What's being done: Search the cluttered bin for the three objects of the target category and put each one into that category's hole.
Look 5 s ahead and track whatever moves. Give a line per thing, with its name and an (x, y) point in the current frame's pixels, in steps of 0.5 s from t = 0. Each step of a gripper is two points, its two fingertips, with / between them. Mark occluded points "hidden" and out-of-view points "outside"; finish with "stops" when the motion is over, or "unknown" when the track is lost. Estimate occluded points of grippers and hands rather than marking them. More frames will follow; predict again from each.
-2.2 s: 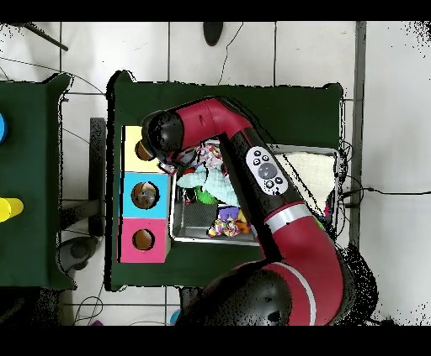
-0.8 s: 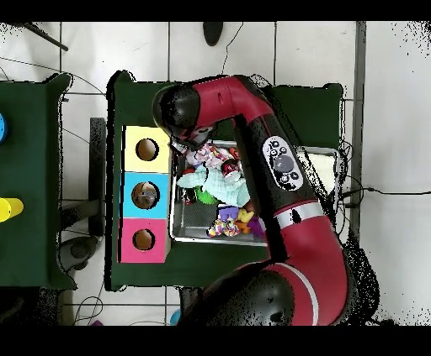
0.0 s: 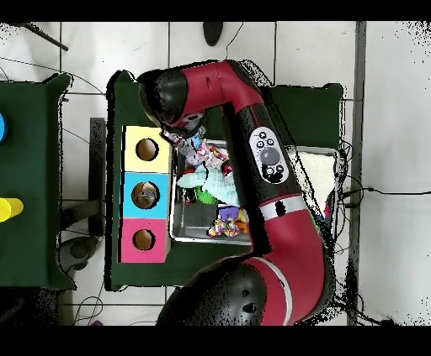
crushed clear plastic bottle with blue label: (195, 140) (194, 139) (194, 138) (194, 138) (196, 139) (199, 143) (201, 146) (202, 149) (202, 156) (202, 162) (199, 166)
crumpled multicolored wrapper: (209, 157) (209, 157) (209, 157) (209, 157) (209, 157) (209, 158) (211, 160) (211, 161) (212, 163) (212, 165) (211, 167)
gripper: (180, 141)/(187, 130) (175, 142)/(182, 131) (178, 136)/(185, 125) (187, 129)/(194, 117) (195, 130)/(201, 119) (198, 136)/(204, 124) (202, 137)/(208, 126) (206, 139)/(211, 128) (206, 151)/(212, 140) (205, 158)/(211, 147) (205, 160)/(209, 153)

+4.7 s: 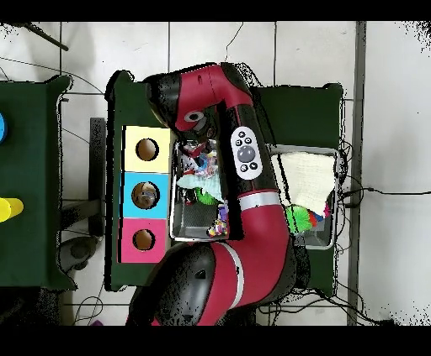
crushed clear plastic bottle with blue label: (202, 163) (198, 167) (194, 170) (191, 169) (192, 163) (194, 156) (182, 150) (151, 152) (140, 152) (138, 152) (140, 156)
crumpled multicolored wrapper: (212, 166) (210, 168) (208, 171) (205, 171) (204, 169) (204, 168) stops
gripper: (204, 160)/(210, 149) (205, 157)/(205, 157) (199, 162)/(199, 162) (199, 162)/(199, 162) (201, 156)/(201, 156) (208, 146)/(208, 146) (195, 141)/(195, 141) (168, 147)/(168, 147) (155, 150)/(155, 150) stops

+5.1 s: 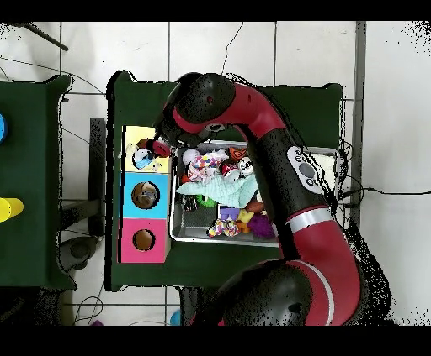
crushed clear plastic bottle with blue label: (141, 157) (140, 166) (140, 172) (143, 178) (144, 186) (144, 192) (143, 197) (145, 195) (150, 189) (156, 184) (160, 185)
gripper: (153, 152)/(153, 152) (152, 161)/(152, 161) (151, 165)/(151, 165) (152, 170)/(152, 170) (156, 180)/(156, 180) (154, 185)/(154, 185) (151, 189)/(151, 189) (154, 191)/(154, 191) (153, 185)/(153, 185) (161, 180)/(161, 180) (171, 183)/(171, 183)

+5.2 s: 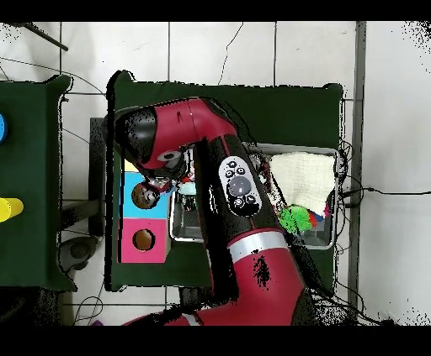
crushed clear plastic bottle with blue label: (161, 185) (160, 188) (159, 189) (157, 191) (149, 195) hidden hidden hidden (155, 192) stops
gripper: (172, 185)/(172, 185) (172, 189)/(172, 189) (167, 193)/(167, 193) (157, 198)/(157, 198) (146, 203)/(146, 203) (147, 200)/(147, 200) (155, 193)/(155, 193) (162, 181)/(162, 181) (172, 174)/(172, 174) (179, 171)/(179, 171) (179, 173)/(184, 162)

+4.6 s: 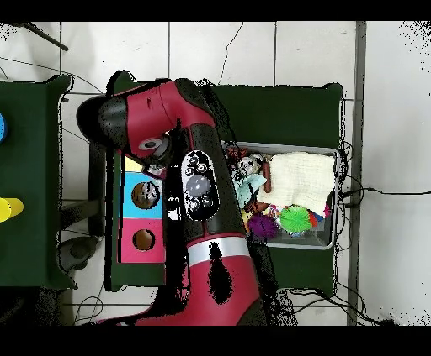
gripper: (180, 170)/(180, 170) (180, 175)/(186, 162) (177, 180)/(184, 167) (167, 184)/(175, 173) (168, 189)/(175, 178) (168, 188)/(175, 177) (162, 189)/(169, 178) (160, 189)/(165, 181) (157, 191)/(159, 188) stops

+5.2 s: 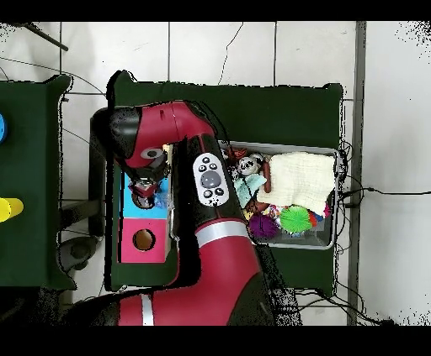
gripper: (158, 195)/(160, 193) (156, 197)/(158, 194) (153, 196)/(154, 193) (150, 194)/(152, 191) (147, 191)/(149, 187) (145, 197)/(151, 186) (146, 199)/(152, 187) (146, 199)/(152, 187) (142, 197)/(149, 186) (138, 196)/(146, 186) (143, 196)/(150, 185)

